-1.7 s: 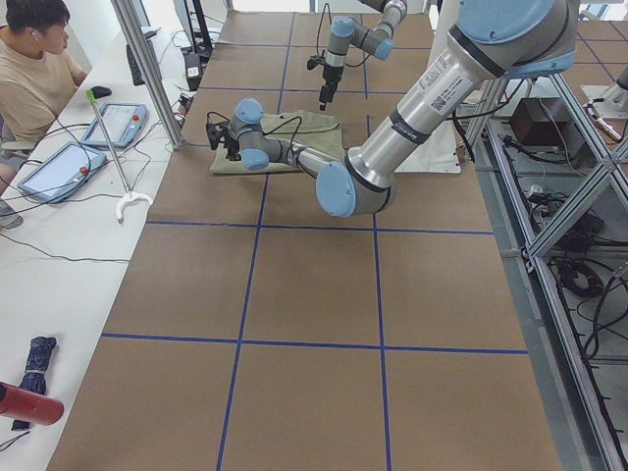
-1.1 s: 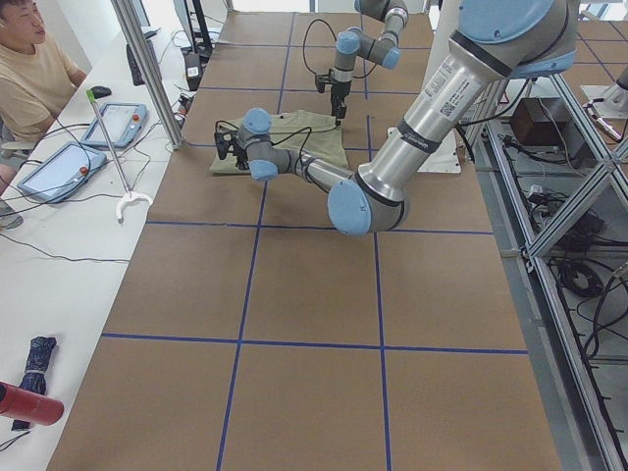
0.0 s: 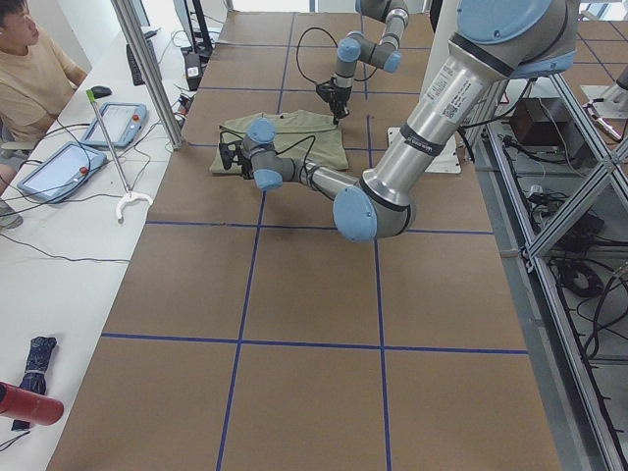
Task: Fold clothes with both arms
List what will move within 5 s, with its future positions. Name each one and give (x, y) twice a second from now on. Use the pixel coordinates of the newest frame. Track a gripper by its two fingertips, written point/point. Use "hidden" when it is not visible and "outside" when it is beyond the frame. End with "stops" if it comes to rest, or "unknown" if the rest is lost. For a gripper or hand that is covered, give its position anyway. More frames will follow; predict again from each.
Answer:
robot's right gripper: (336, 124)/(336, 124) (337, 112)/(337, 112) (340, 106)/(340, 106) (342, 107)/(339, 104) (341, 110)/(340, 101) (335, 111)/(343, 104) (328, 114)/(337, 108) (326, 116)/(336, 109) (325, 118)/(336, 111) (327, 119)/(334, 114) (331, 118)/(332, 117)

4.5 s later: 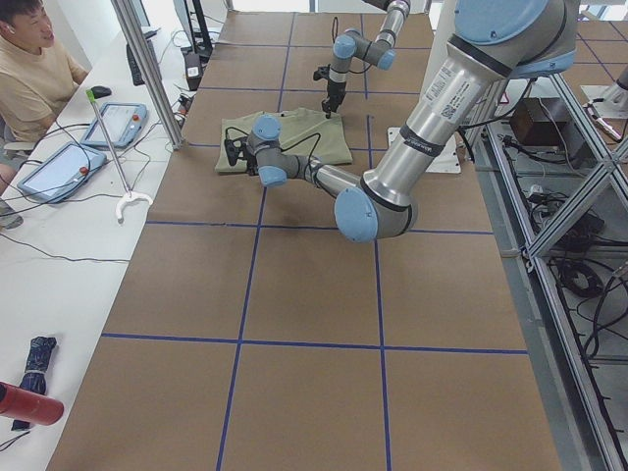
robot's left gripper: (248, 172)/(245, 160) (249, 173)/(246, 161) (258, 168)/(255, 156) (301, 152)/(297, 140) (336, 159)/(331, 148) (349, 164)/(344, 153) (354, 166)/(348, 157) (350, 161)/(350, 160) (355, 136)/(355, 135) (323, 123)/(323, 122) (283, 130)/(282, 129)
robot's right gripper: (328, 119)/(334, 114) (331, 118)/(332, 117) (335, 115)/(336, 115) (342, 115)/(343, 114) (343, 115)/(344, 114) (343, 115)/(344, 114) (343, 115)/(344, 114) (343, 114)/(344, 114) (343, 108)/(344, 107) (324, 96)/(325, 96) (291, 99)/(292, 99)

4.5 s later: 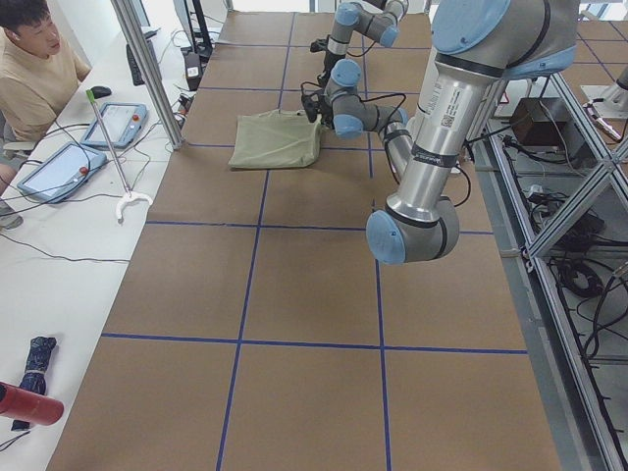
olive green shirt: (278, 138) (274, 138) (270, 138) (265, 138) stops
robot's left gripper: (321, 123)/(321, 122) (281, 130)/(281, 130) (256, 142)/(255, 142) (237, 155)/(237, 154) (229, 163)/(228, 151) (234, 166)/(233, 154) (234, 160)/(234, 148) (234, 158)/(234, 143) (234, 155)/(234, 138) (235, 162)/(235, 145) (239, 180)/(241, 163)
robot's right gripper: (323, 97)/(323, 96) (290, 100)/(291, 99) (269, 107)/(270, 107) (254, 112)/(256, 110) (237, 95)/(243, 86) (244, 90)/(249, 83) (270, 115)/(270, 114) (268, 126)/(268, 126) (244, 109)/(244, 109) (227, 82)/(227, 82) (246, 60)/(246, 60)

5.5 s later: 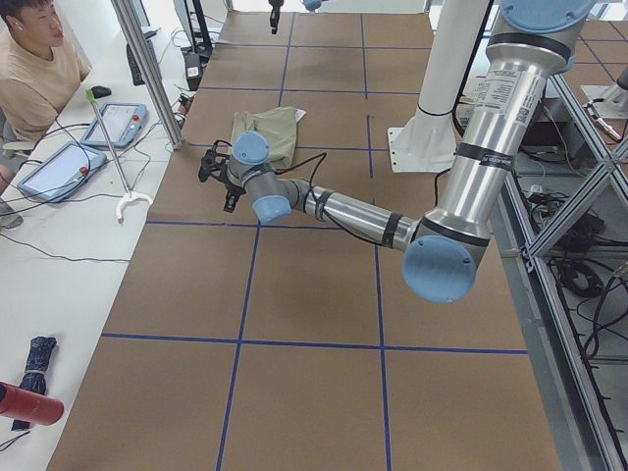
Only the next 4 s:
robot's left gripper: (228, 208)/(234, 190) (231, 248)/(243, 230) (257, 283)/(271, 256) (259, 298)/(275, 268) (260, 303)/(276, 273) (284, 304)/(295, 272) (295, 302)/(302, 269) (292, 292)/(299, 259) (291, 293)/(299, 260)
robot's right gripper: (276, 34)/(276, 33) (304, 19)/(305, 13) (314, 14)/(315, 6) stops

